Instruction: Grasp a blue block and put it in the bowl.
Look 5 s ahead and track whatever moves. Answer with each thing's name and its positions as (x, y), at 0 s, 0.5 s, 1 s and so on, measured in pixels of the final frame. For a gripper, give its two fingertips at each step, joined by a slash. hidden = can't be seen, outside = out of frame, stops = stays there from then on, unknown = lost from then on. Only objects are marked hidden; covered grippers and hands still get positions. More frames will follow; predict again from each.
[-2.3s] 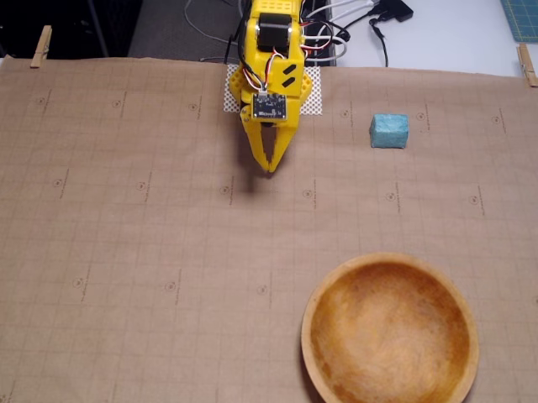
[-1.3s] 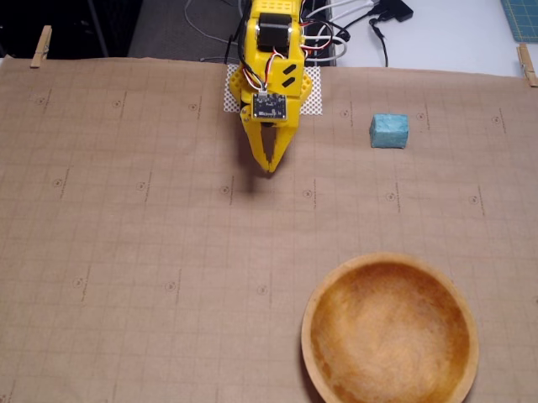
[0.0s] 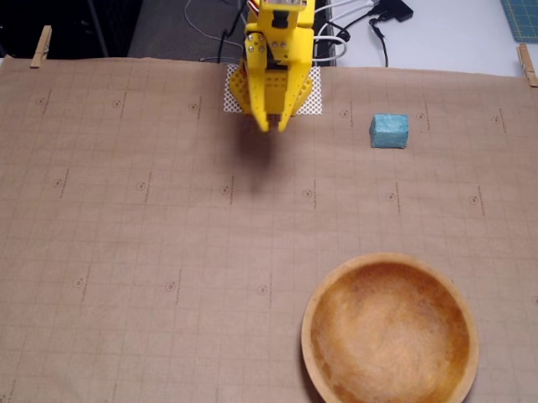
gripper: (279, 133)/(268, 133) (281, 144)/(219, 140) (320, 147)/(238, 155) (367, 133)/(293, 159) (415, 100)/(363, 144) (423, 80)/(394, 131) (417, 86)/(396, 136) (412, 100)/(407, 151) (416, 97)/(418, 147) (411, 91)/(412, 141) (400, 117)/(392, 167)

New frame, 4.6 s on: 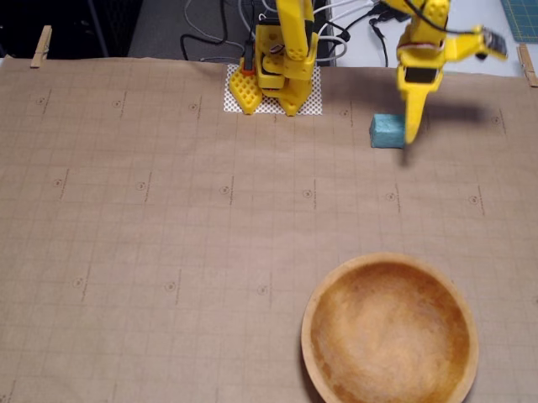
blue block: (389, 131) (389, 131) (389, 131) (389, 131) (392, 123) (392, 123) (425, 123) (439, 118) (352, 154) (348, 198) (371, 242)
gripper: (405, 99)/(403, 149) (397, 118)/(389, 167) (379, 120)/(370, 168) (377, 117)/(373, 156) (377, 119)/(375, 136) (377, 119)/(375, 131) (409, 126)/(404, 137) (439, 120)/(430, 131) (365, 164)/(347, 170) (291, 219)/(271, 219) (342, 261)/(322, 265)

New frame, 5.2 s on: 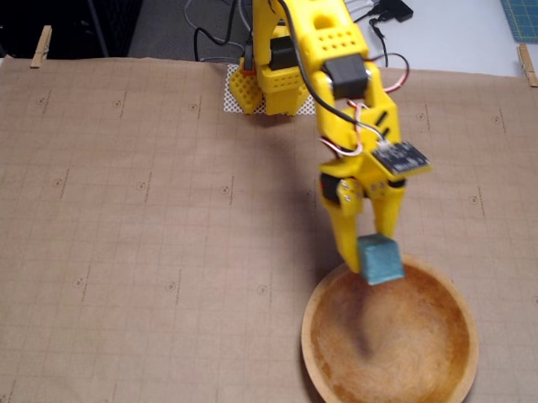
blue block: (380, 259) (414, 302) (414, 337) (401, 348) (396, 358) stops
gripper: (381, 264)/(362, 270) (413, 302)/(395, 308) (416, 333)/(399, 340) (406, 339)/(378, 350) (406, 337)/(356, 355) (425, 277)/(366, 297) (410, 188)/(330, 211) (341, 102)/(302, 108) (303, 91)/(302, 91) (286, 122)/(286, 122) (282, 180)/(282, 180)

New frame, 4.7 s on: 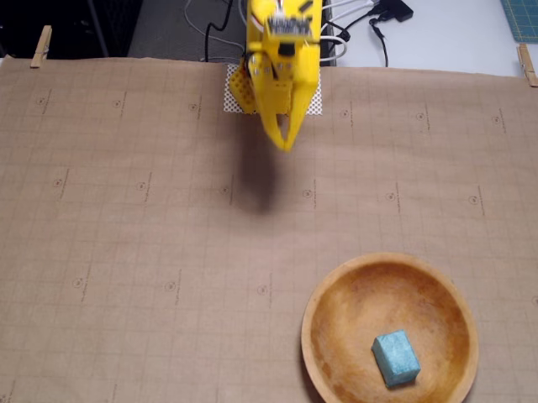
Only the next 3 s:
gripper: (285, 150)/(285, 150) (280, 190)/(280, 190) (280, 190)/(280, 190) (280, 193)/(280, 193) (278, 185)/(278, 185) (274, 176)/(274, 176) (274, 172)/(274, 172)

